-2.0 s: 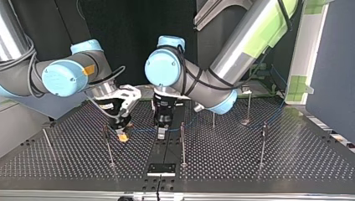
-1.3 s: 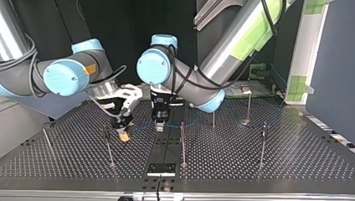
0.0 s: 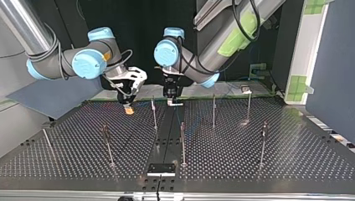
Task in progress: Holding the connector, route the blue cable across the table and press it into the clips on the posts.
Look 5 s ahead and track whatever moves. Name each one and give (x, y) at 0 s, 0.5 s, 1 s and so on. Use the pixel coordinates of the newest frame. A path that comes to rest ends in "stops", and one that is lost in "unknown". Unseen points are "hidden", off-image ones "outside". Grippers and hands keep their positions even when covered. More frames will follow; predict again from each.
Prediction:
blue cable: (208, 103) (200, 104) (193, 106) (187, 110) (187, 111) (186, 113) (184, 113) (182, 113) (179, 111) stops
robot's left gripper: (170, 103) (175, 91) (174, 92) (168, 100) (165, 103) (164, 114) (168, 113) (161, 108) (145, 94) (139, 100) (138, 96)
robot's right gripper: (132, 106) (133, 97) (134, 89) (130, 93) (128, 95) (124, 99) (121, 102) (117, 105) (113, 108) (112, 105) (113, 99)

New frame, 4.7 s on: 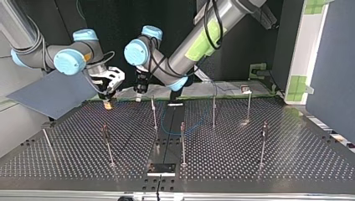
blue cable: (179, 110) (177, 110) (176, 110) (176, 111) (176, 111) (175, 109) (173, 110) (172, 111) (171, 112) stops
robot's left gripper: (139, 97) (136, 95) (132, 98) (135, 106) (138, 105) (133, 109) (130, 115) (124, 124) (125, 132) (128, 138) (133, 145)
robot's right gripper: (112, 102) (111, 100) (111, 101) (112, 102) (111, 104) (103, 114) (93, 118) (90, 121) (81, 129) (78, 130) (76, 132)

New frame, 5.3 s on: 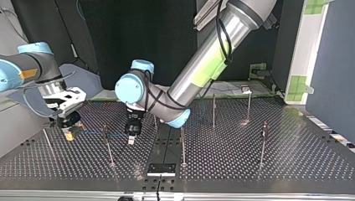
blue cable: (170, 113) (170, 112) (170, 110) (170, 108) (171, 107) stops
robot's left gripper: (131, 140) (132, 130) (125, 127) (121, 125) (127, 123) (132, 114) (138, 98) (161, 96) (168, 84) (172, 74) (179, 65)
robot's right gripper: (76, 132) (76, 132) (77, 132) (80, 131) (82, 131) (83, 131) (85, 130) stops

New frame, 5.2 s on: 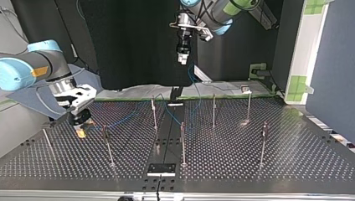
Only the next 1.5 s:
robot's left gripper: (182, 62) (188, 54) stops

